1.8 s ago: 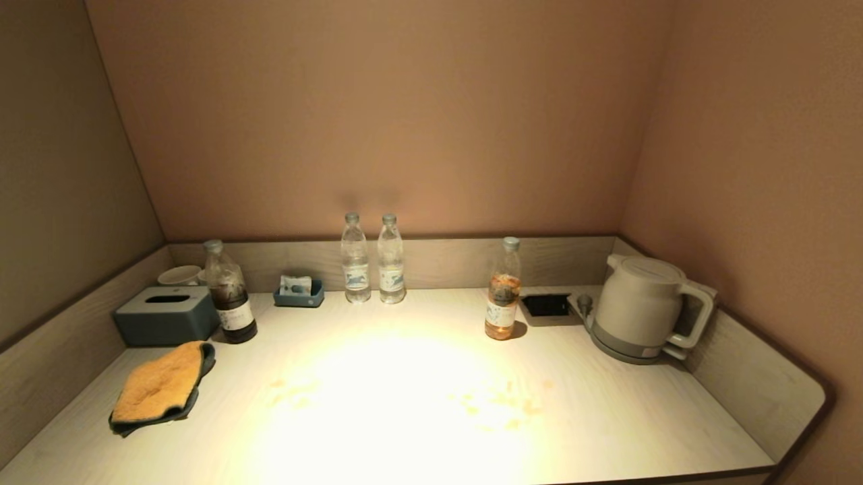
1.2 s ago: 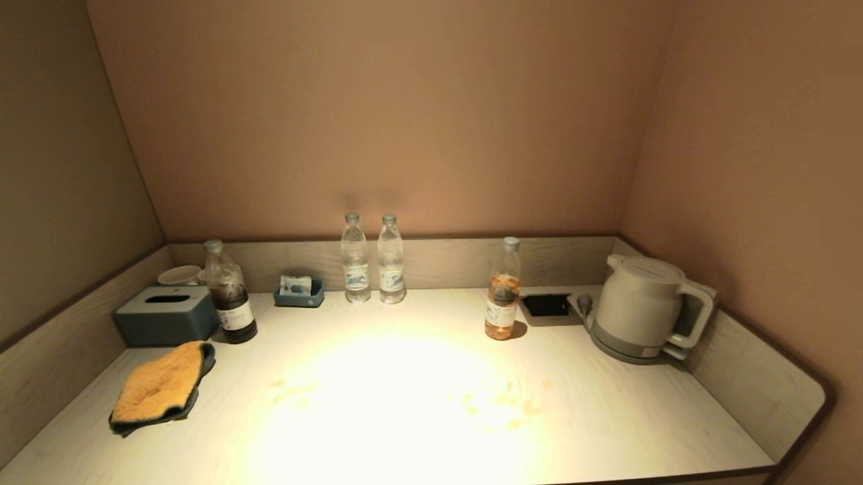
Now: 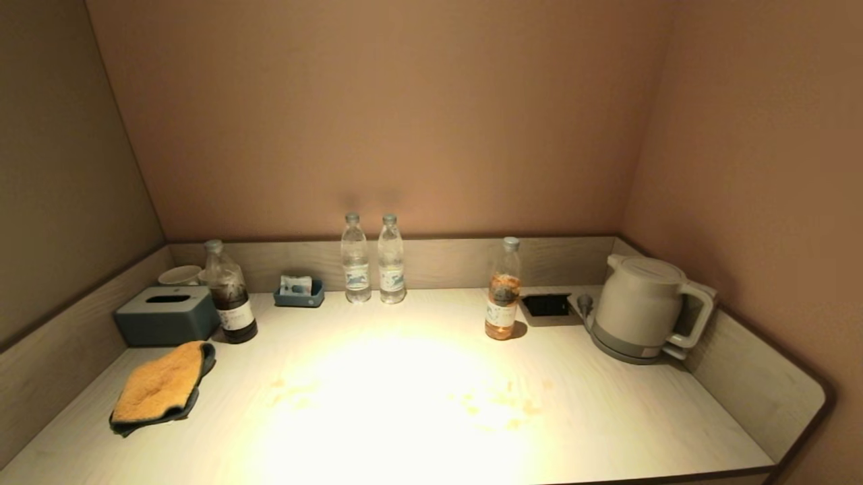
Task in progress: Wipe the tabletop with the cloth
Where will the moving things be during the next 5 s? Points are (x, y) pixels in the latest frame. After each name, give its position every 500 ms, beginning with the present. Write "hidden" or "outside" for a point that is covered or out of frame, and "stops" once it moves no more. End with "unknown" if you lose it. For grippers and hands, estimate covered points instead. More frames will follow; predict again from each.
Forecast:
robot's left gripper: outside outside (19, 335) (72, 361) (100, 378) (109, 374) (115, 367) (131, 366) (149, 366) (152, 372) (152, 374)

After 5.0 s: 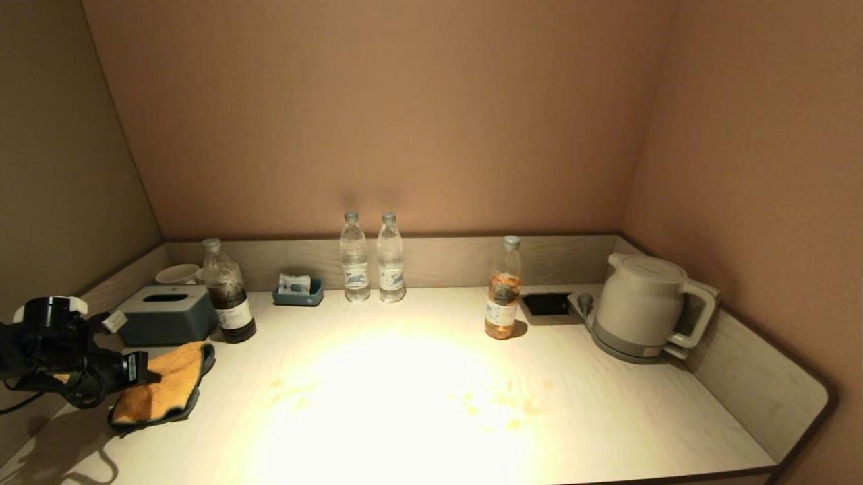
yellow cloth: (162, 387) (198, 356) (235, 325) (236, 353) (235, 380) (237, 389) (258, 386) (291, 385) (285, 385) (245, 386) (225, 387)
robot's left gripper: (152, 374) (150, 334) (212, 306) (234, 329) (227, 359) (234, 372) (261, 372) (302, 373) (304, 379) (236, 370) (219, 384)

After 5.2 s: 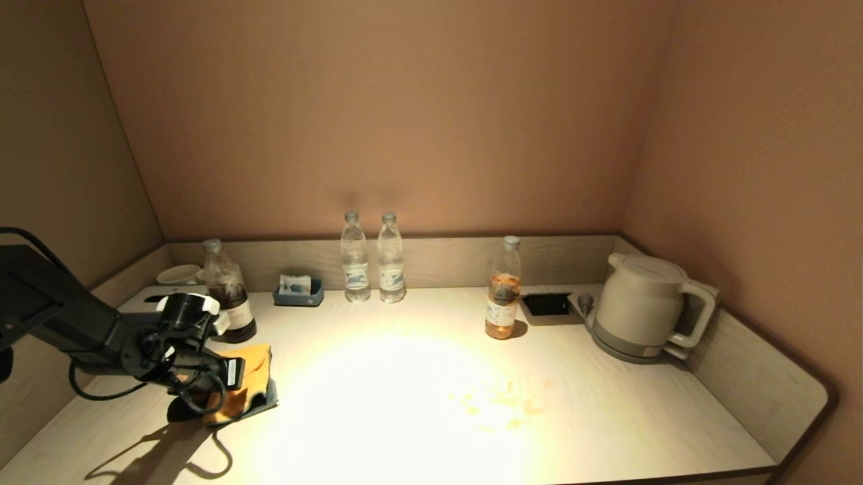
yellow cloth: (228, 387) (286, 380) (322, 396) (282, 411) (240, 403) (250, 369) (301, 377) (289, 398) (234, 407) (214, 399) (236, 385)
robot's left gripper: (232, 379) (290, 371) (327, 386) (289, 402) (240, 391) (258, 360) (314, 367) (303, 389) (236, 405) (204, 393) (243, 381)

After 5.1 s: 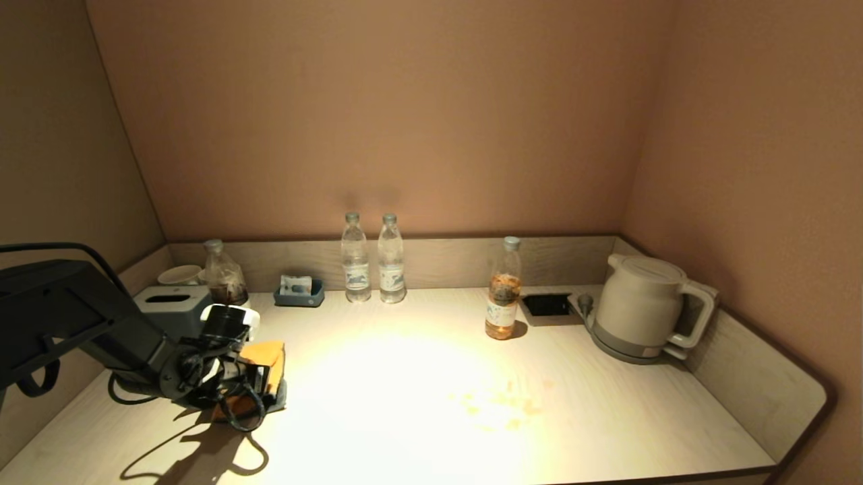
yellow cloth: (239, 383) (269, 383) (281, 353) (280, 332) (268, 317) (257, 316) (257, 321) (274, 330) (310, 342) (357, 362) (393, 366)
robot's left gripper: (249, 381) (280, 374) (282, 334) (273, 314) (252, 297) (229, 293) (235, 304) (241, 307) (287, 323) (340, 342) (380, 349)
robot's right gripper: outside outside outside outside outside outside outside outside (688, 347) (593, 297) (531, 293)

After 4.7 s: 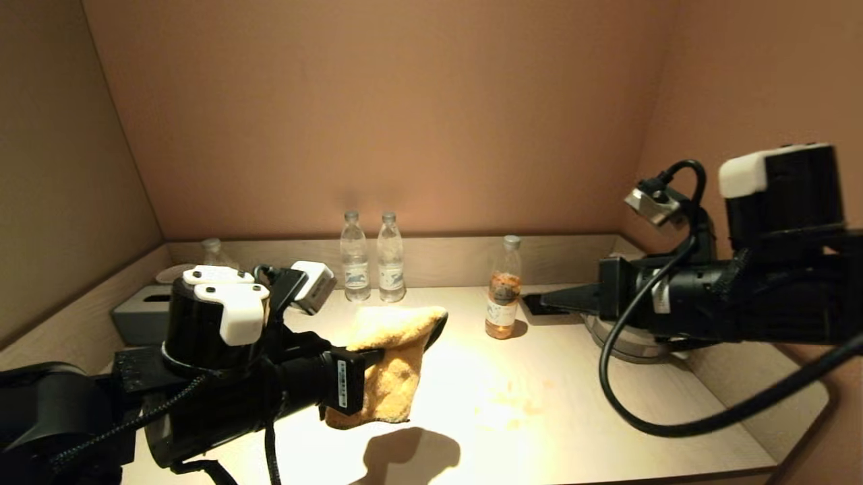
yellow cloth: (383, 366) (401, 365) (410, 365) (418, 364) (421, 362) (422, 362) (422, 363) (425, 368) (427, 362) (476, 372) (487, 373)
robot's left gripper: (367, 349) (386, 347) (396, 347) (405, 347) (410, 344) (411, 343) (411, 344) (408, 345) (409, 343) (343, 291) (156, 210)
robot's right gripper: (558, 295) (512, 294) (489, 301) (471, 311) (465, 310) (464, 313) (464, 313) (465, 313) (465, 312) (488, 297) (503, 292)

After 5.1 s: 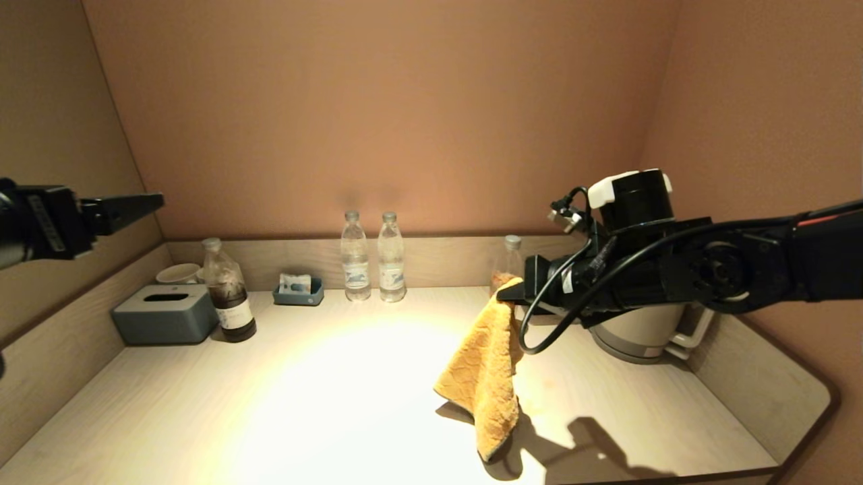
yellow cloth: (484, 372) (489, 369) (490, 368) (491, 366) (491, 364) (491, 363) (488, 366) (482, 378) (472, 413) (464, 433) (460, 436)
robot's left gripper: (99, 197) outside outside stops
robot's right gripper: (506, 291) (512, 290) (512, 287) (513, 286) (512, 285) (514, 282) (513, 280) (502, 291) (478, 341) (453, 382) (442, 387)

